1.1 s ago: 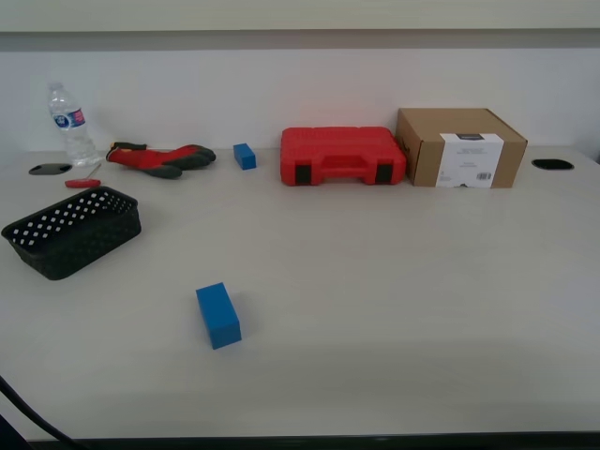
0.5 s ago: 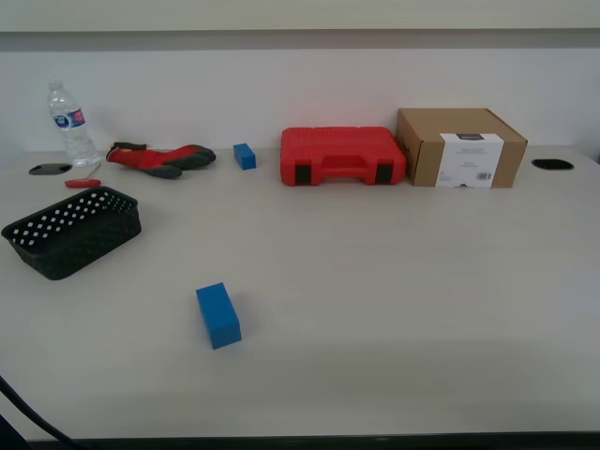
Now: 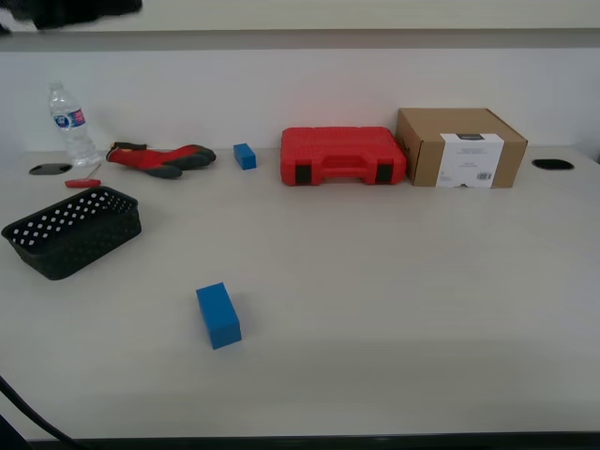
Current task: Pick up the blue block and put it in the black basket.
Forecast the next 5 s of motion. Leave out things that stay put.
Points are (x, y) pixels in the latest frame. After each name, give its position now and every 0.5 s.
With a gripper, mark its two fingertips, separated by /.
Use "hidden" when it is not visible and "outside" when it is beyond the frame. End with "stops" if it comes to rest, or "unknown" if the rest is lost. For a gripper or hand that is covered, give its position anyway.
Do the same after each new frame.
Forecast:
blue block: (218, 316) (218, 316) (218, 316) (218, 316) (218, 316) (218, 316) (200, 321) (191, 265) (99, 199) (77, 203) (82, 198)
robot's left gripper: (113, 17)/(113, 17) (230, 214)/(230, 214) (223, 249)/(223, 249) (229, 314)/(229, 314) (222, 302)/(223, 302) (198, 295)/(253, 295) (193, 314)/(215, 320) (204, 280)/(223, 286) (85, 186)/(105, 192) (70, 186)/(87, 196) (79, 188)/(96, 197)

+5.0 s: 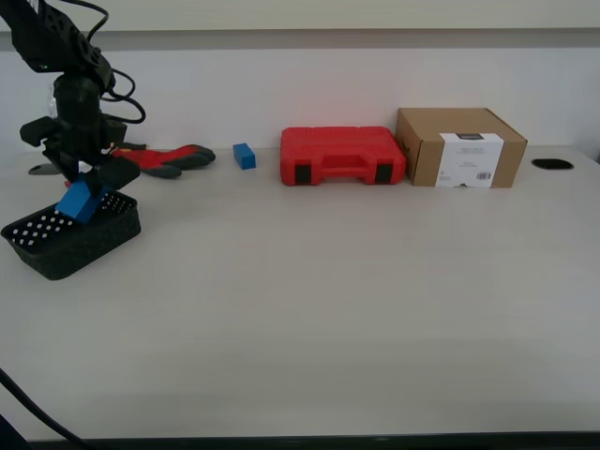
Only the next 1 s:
blue block: (82, 198) (96, 219) (96, 219)
robot's left gripper: (79, 188)/(96, 197) (92, 201)/(106, 202) (103, 199)/(103, 199)

